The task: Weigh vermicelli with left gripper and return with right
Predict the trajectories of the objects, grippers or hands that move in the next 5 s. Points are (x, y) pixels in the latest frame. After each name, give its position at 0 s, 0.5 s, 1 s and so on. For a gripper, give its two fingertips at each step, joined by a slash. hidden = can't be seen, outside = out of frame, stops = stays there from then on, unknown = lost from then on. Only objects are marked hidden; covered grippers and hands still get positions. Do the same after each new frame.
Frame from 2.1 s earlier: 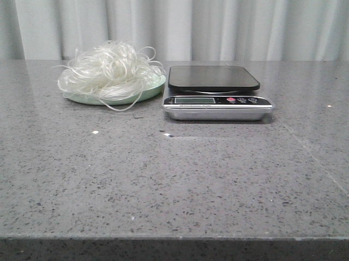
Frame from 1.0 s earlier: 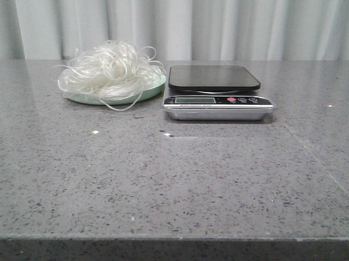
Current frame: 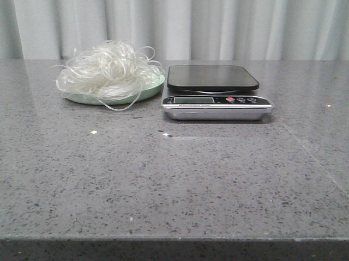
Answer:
white vermicelli bundle: (111, 74) (111, 74) (111, 74) (111, 74) (113, 73) (155, 9) (215, 43) (216, 59) stops
left gripper: outside outside outside (78, 61)/(125, 69) (89, 67)/(116, 77) outside (197, 20)/(221, 20) (191, 39)/(231, 34) outside outside outside

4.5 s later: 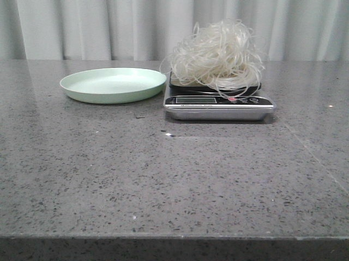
white vermicelli bundle: (216, 59) (216, 59) (216, 59) (216, 59) (216, 59) (216, 59) (216, 59) (216, 59) (215, 63) (182, 54) (111, 45)
right gripper: outside outside outside outside outside outside outside outside (214, 55)/(238, 57) (177, 30)/(196, 30) (103, 9)/(125, 13)

